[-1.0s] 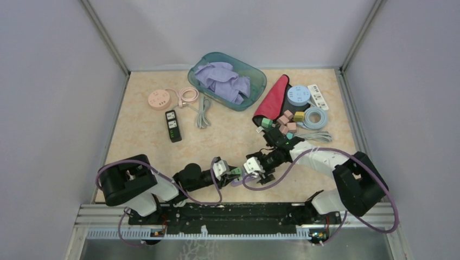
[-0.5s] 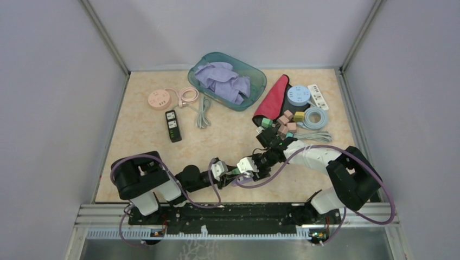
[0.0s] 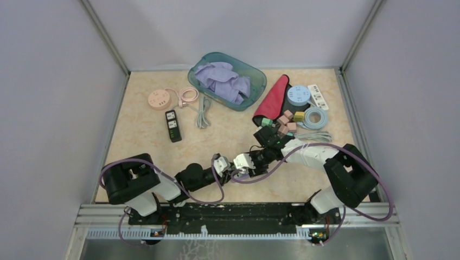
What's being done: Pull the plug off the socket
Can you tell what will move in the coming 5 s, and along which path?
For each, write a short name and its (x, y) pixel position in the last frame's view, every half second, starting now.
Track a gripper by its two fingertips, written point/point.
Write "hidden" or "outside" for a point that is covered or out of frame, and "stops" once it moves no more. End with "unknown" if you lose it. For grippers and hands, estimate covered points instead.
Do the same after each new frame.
green plug: (234, 172) hidden (228, 169) hidden hidden hidden (211, 152) (193, 143) (188, 130) (187, 128) (187, 127)
robot's left gripper: (237, 164)/(240, 169) (237, 164)/(239, 169) (230, 164)/(232, 169) (237, 161)/(239, 166) (231, 163)/(233, 168) (234, 157)/(238, 162) (212, 150)/(216, 152) (189, 138)/(193, 137) (183, 127)/(187, 124) (177, 129)/(187, 121) (175, 126)/(186, 116)
robot's right gripper: (251, 175)/(246, 165) (249, 174)/(245, 165) (245, 174)/(241, 165) (249, 171)/(245, 162) (244, 173)/(240, 163) (247, 172)/(243, 162) (248, 173)/(244, 155) (249, 164)/(247, 143) (249, 163)/(247, 142) stops

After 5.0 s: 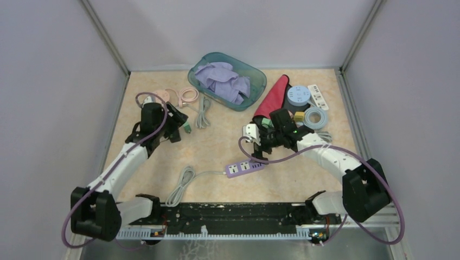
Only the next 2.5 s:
robot's left gripper: (175, 126)/(186, 116) (176, 122)/(188, 116) (168, 107)/(181, 115) (165, 110)/(176, 128) (158, 112)/(170, 134) (164, 114)/(176, 132)
robot's right gripper: (250, 160)/(249, 139) (255, 149)/(258, 128) (260, 109)/(272, 86) (274, 100)/(291, 74) (276, 97)/(296, 74) (280, 100)/(300, 76)

